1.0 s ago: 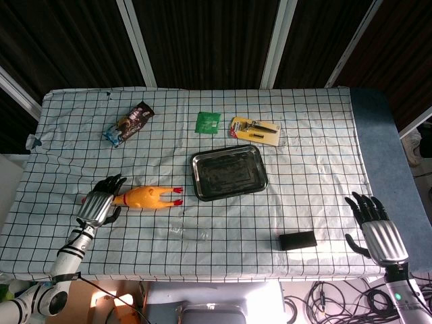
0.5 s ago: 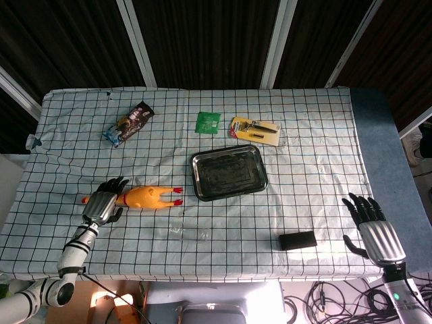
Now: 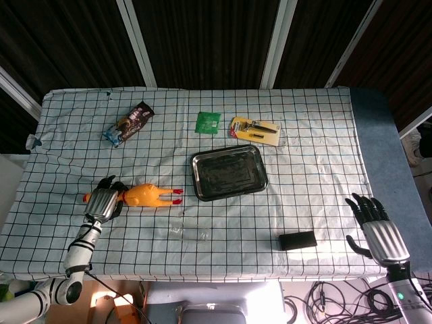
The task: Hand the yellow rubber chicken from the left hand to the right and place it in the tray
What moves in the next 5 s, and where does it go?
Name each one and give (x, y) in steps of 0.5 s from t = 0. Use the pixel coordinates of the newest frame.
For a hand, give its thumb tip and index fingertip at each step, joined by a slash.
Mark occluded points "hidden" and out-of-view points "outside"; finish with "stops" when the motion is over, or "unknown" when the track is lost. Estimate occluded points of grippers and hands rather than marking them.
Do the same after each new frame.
yellow rubber chicken: (135, 196) (132, 186) (136, 188) (146, 193) (150, 197) stops
left robot hand: (121, 201)/(128, 189) (118, 190)/(124, 178) (121, 194)/(129, 182) (133, 197)/(141, 185) (138, 200)/(146, 188) stops
right robot hand: (348, 236)/(346, 198) (331, 231)/(327, 194) (263, 215)/(252, 176) (190, 212)/(178, 174) (175, 210)/(167, 181) (174, 207)/(168, 183) (177, 207)/(168, 176) (177, 217)/(166, 172) (173, 217)/(164, 177) (173, 209)/(166, 181) (176, 212)/(166, 177)

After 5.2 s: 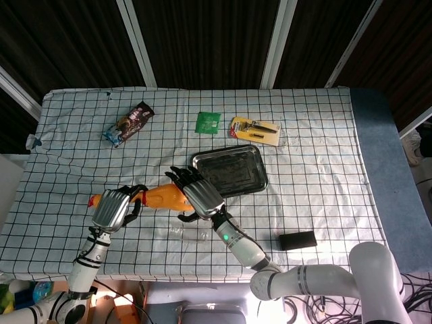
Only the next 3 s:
yellow rubber chicken: (151, 197) (155, 201) (155, 201) (161, 198) (198, 175) (236, 162) (232, 165)
left robot hand: (138, 199)/(146, 189) (143, 202)/(152, 192) (142, 201)/(151, 191) (147, 212)/(149, 173) (113, 207)/(111, 166) (83, 205)/(75, 165) (85, 204)/(77, 164)
right robot hand: (178, 216)/(165, 173) (174, 218)/(163, 176) (168, 213)/(163, 188) (170, 211)/(167, 187) (204, 187)/(202, 163) (242, 173)/(241, 150) (243, 176)/(242, 150)

